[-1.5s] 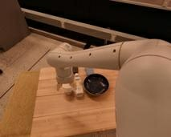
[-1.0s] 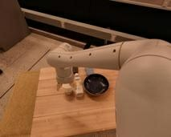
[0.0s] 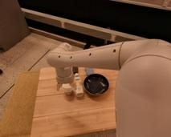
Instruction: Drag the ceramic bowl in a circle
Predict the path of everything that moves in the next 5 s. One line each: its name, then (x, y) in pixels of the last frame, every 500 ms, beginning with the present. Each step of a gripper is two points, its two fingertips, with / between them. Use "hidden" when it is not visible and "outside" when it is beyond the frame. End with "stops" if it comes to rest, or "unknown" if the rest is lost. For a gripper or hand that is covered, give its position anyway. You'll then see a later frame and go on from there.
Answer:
robot's right gripper: (60, 90)/(76, 88) (60, 90)/(76, 88) (64, 90)/(80, 89) (79, 93)/(96, 93) (98, 97)/(115, 100) (112, 95)/(130, 99) (115, 95)/(133, 99) (111, 90)/(127, 93) (110, 87)/(125, 90) (107, 83)/(121, 85) (102, 84)/(115, 85)

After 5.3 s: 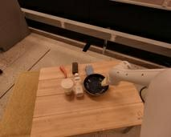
dark ceramic bowl: (96, 85) (96, 85) (98, 85) (100, 85) (101, 86) (101, 77) (97, 73) (92, 76) (94, 82) (100, 82) (99, 76)
blue-gray block: (90, 71) (90, 71) (90, 71) (90, 71) (90, 71) (87, 70) (83, 68) (81, 66) stops
robot's right gripper: (102, 84)/(115, 85) (102, 88)/(111, 88) (108, 87)/(109, 87) (111, 86)/(112, 86) (111, 87)/(112, 87) (113, 76)/(114, 76) (107, 70)/(108, 70) (102, 79)/(103, 79) (102, 82)/(103, 82) (112, 83)/(113, 83) (111, 74)/(112, 74)

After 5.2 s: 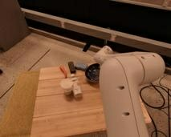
dark ceramic bowl: (97, 73) (90, 78) (95, 83) (101, 81) (98, 76) (90, 79) (93, 83) (98, 82) (95, 75) (90, 74) (91, 82)
robot's right gripper: (108, 73)/(109, 73) (99, 80)/(100, 80) (105, 82)/(106, 82) (112, 80)/(113, 80) (109, 75)/(110, 75) (101, 77)/(102, 76) (101, 81)/(101, 81) (110, 80)/(111, 79) (109, 71)/(109, 71) (101, 73)/(102, 73) (100, 81)/(101, 81)

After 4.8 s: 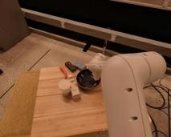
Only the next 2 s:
dark ceramic bowl: (88, 79) (96, 86) (101, 81) hidden (85, 80)
robot's right gripper: (99, 79)/(100, 78) (106, 83)/(107, 83) (112, 79)/(113, 78) (109, 72)/(109, 72) (97, 75)/(98, 75)

